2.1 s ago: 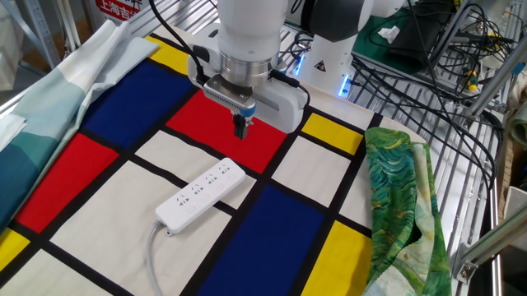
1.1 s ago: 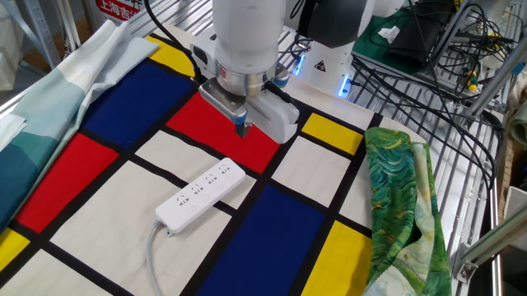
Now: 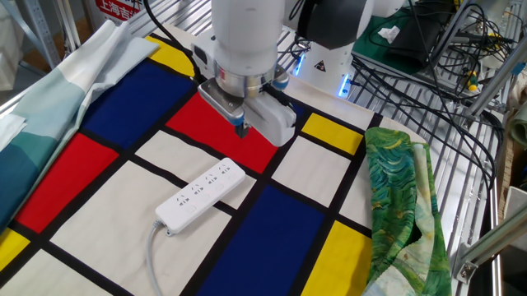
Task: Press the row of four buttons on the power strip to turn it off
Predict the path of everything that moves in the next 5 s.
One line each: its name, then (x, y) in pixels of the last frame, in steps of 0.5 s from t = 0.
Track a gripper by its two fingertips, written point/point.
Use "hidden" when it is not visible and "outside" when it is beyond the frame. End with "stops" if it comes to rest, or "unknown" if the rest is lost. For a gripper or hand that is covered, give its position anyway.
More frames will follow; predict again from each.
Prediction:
gripper: (241, 133)/(241, 133) (237, 139)/(237, 139) (233, 149)/(233, 149) (225, 158)/(225, 158) (217, 163)/(217, 163) stops

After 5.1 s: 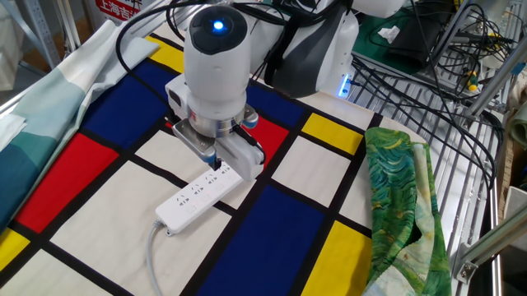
gripper: (214, 166)/(214, 166) (206, 180)/(206, 180) (194, 190)/(194, 190) (191, 190)/(191, 190) (192, 192)/(192, 192) (192, 195)/(192, 195) (192, 196)/(192, 196) (193, 200)/(193, 200) (190, 204)/(190, 204) stops

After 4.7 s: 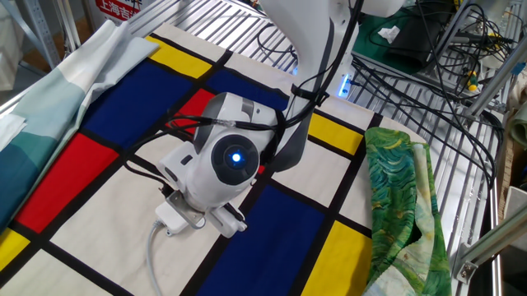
gripper: (188, 206)/(188, 206) (188, 206)/(188, 206) (188, 207)/(188, 207) (189, 206)/(189, 206) (189, 207)/(189, 207) (190, 205)/(190, 205) (192, 199)/(192, 199) (197, 196)/(197, 196) (203, 192)/(203, 192) stops

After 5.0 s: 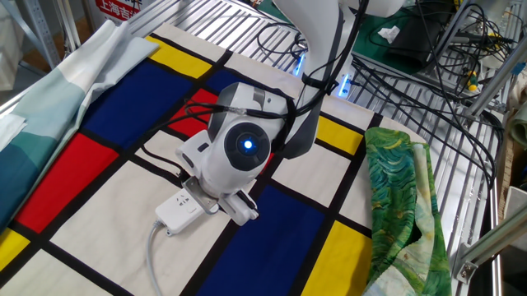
gripper: (204, 194)/(204, 194) (204, 195)/(204, 195) (204, 196)/(204, 196) (205, 194)/(205, 194) (208, 191)/(208, 191) (210, 190)/(210, 190) (214, 184)/(214, 184) stops

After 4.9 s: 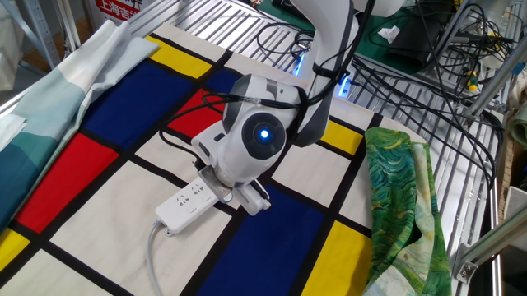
gripper: (217, 184)/(217, 184) (217, 185)/(217, 185) (217, 184)/(217, 185) (217, 186)/(217, 186) (218, 185)/(218, 185) (219, 182)/(219, 182) (227, 177)/(227, 177) (229, 173)/(229, 173) stops

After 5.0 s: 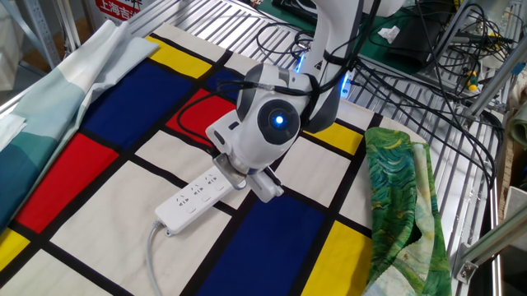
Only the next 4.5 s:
gripper: (230, 174)/(230, 174) (230, 175)/(230, 175) (230, 176)/(230, 176) (231, 175)/(231, 175) (232, 172)/(232, 172) (230, 170)/(230, 170) (224, 170)/(224, 170) (216, 175)/(216, 175) stops

